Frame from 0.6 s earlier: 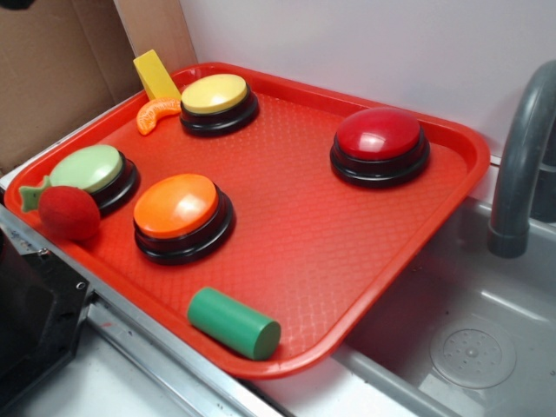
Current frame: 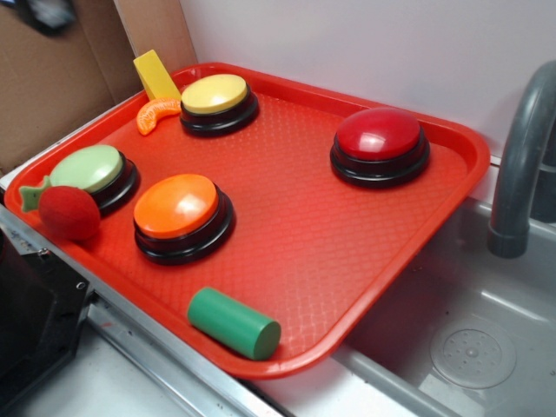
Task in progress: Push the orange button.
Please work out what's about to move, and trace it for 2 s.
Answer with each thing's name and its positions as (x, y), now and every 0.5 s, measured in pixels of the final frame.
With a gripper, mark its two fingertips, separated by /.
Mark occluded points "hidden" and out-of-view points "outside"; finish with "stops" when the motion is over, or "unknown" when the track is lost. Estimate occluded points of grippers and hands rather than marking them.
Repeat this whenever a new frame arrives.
orange button with black base: (184, 219) (184, 219) (184, 219) (166, 223) (148, 225)
robot's right gripper: (32, 21)/(70, 42) (180, 131)/(183, 179) (164, 173)/(164, 221) (208, 183)/(209, 231) (162, 139)/(165, 183)

